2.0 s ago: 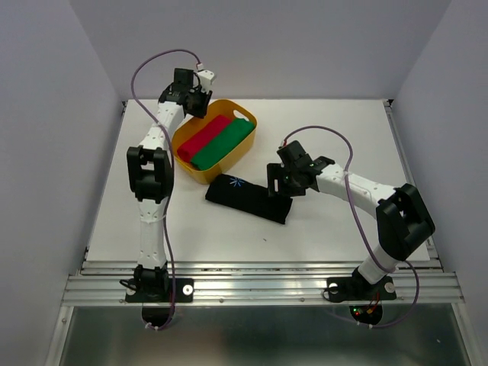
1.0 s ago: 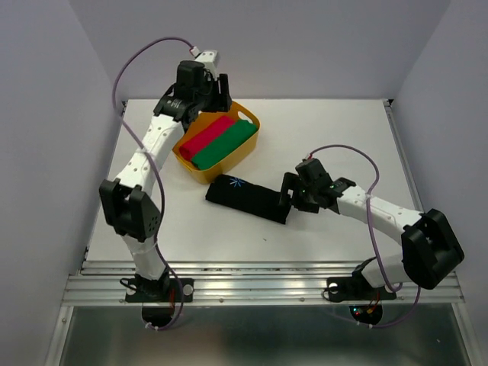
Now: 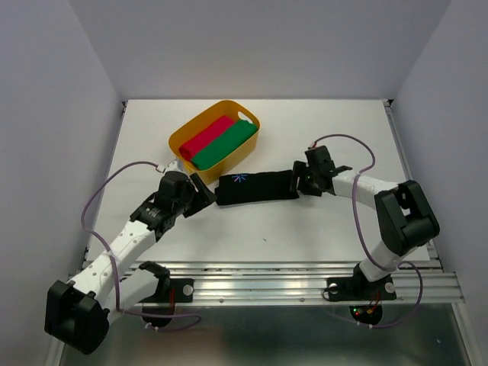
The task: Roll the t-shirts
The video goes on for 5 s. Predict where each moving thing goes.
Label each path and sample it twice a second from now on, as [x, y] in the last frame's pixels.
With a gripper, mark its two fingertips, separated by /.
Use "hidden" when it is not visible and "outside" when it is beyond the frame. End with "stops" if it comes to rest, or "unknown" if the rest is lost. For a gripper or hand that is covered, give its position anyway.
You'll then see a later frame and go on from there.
rolled black t-shirt: [257, 188] [257, 187] [263, 185] [267, 185] [268, 184] [267, 185] [263, 192] stops
robot's left gripper: [202, 204]/[216, 196] [210, 206]/[224, 196] [229, 203]/[244, 196] [226, 206]/[242, 197] [232, 202]/[245, 195] [239, 197]/[239, 197] [222, 214]/[237, 210] [214, 217]/[233, 209] [228, 209]/[238, 204] [231, 203]/[231, 203] [231, 202]/[231, 202]
robot's right gripper: [290, 189]/[306, 192] [298, 191]/[318, 194] [300, 190]/[321, 194] [301, 190]/[321, 194] [301, 191]/[322, 194] [300, 190]/[321, 194] [296, 189]/[317, 194] [296, 189]/[316, 194] [296, 189]/[316, 194] [292, 192]/[311, 198] [290, 189]/[300, 194]

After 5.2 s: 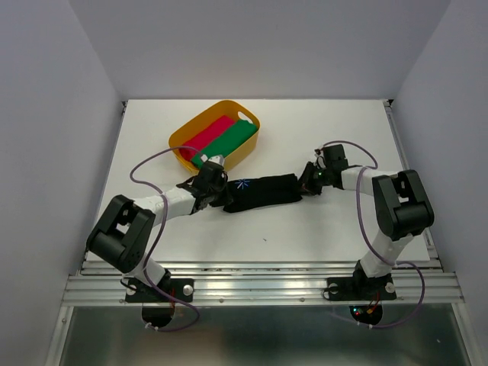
rolled black t-shirt: [262, 192] [261, 184] [260, 156] [239, 136] [214, 120] [213, 130] [212, 131] [210, 134] stops
robot's left gripper: [232, 200]/[232, 200] [232, 197]/[232, 197] [230, 172]/[230, 172] [207, 140]/[207, 140] [187, 139]/[188, 139] [188, 148]/[188, 148] [188, 150]/[189, 150] [182, 153]/[195, 146] [180, 141]/[193, 135] [198, 129]/[209, 124] [206, 135]/[215, 131]
robot's right gripper: [291, 191]/[292, 191] [292, 183]/[292, 183] [294, 149]/[294, 149] [268, 106]/[268, 106] [241, 105]/[241, 105] [236, 117]/[236, 117] [235, 114]/[235, 114] [224, 112]/[234, 112] [239, 94]/[254, 95] [258, 122]/[276, 124] [279, 145]/[301, 147]

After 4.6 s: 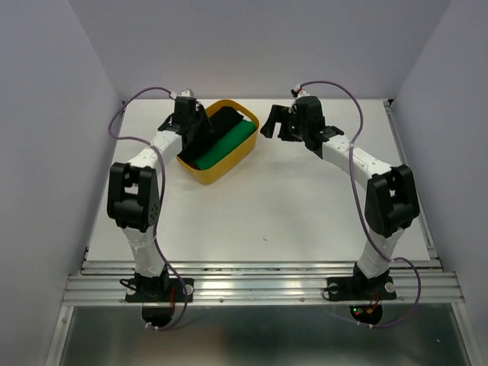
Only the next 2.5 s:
robot's left gripper: [202, 135]/[213, 130] [207, 129]/[217, 125] [228, 114]/[237, 111] [228, 105]/[238, 103] [200, 95]/[215, 93] unknown
robot's right gripper: [261, 130]/[280, 132] [282, 144]/[304, 146] [288, 153]/[311, 156] [299, 146]/[323, 150] [323, 153]/[349, 162] unknown

